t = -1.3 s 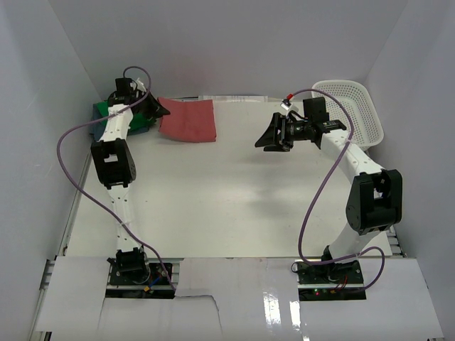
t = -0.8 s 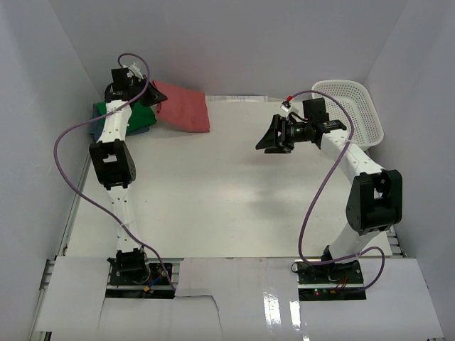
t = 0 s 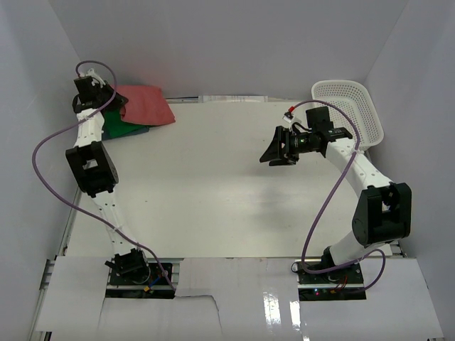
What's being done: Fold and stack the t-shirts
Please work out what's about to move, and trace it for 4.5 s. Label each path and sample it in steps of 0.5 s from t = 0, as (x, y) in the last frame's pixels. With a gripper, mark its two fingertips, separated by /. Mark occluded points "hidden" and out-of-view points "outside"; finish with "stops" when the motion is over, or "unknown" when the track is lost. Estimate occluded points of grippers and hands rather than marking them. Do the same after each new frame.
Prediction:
folded red t-shirt: (144, 106) (134, 114) (130, 115) stops
robot's left gripper: (126, 100)/(126, 100) (109, 117)/(109, 117) (104, 123)/(107, 120) (95, 127)/(105, 116) (94, 112)/(105, 101) (114, 114)/(115, 113) (112, 124)/(113, 123) (98, 122)/(100, 120) (90, 129)/(114, 115) (109, 169)/(132, 157)
robot's right gripper: (260, 160)/(269, 164) (260, 161)/(268, 164) (260, 161)/(269, 165) (260, 162)/(269, 165) (260, 166)/(269, 169) (261, 165)/(269, 168) (261, 174)/(268, 177) (261, 172)/(268, 175) (262, 166)/(274, 169) (272, 157)/(290, 152)

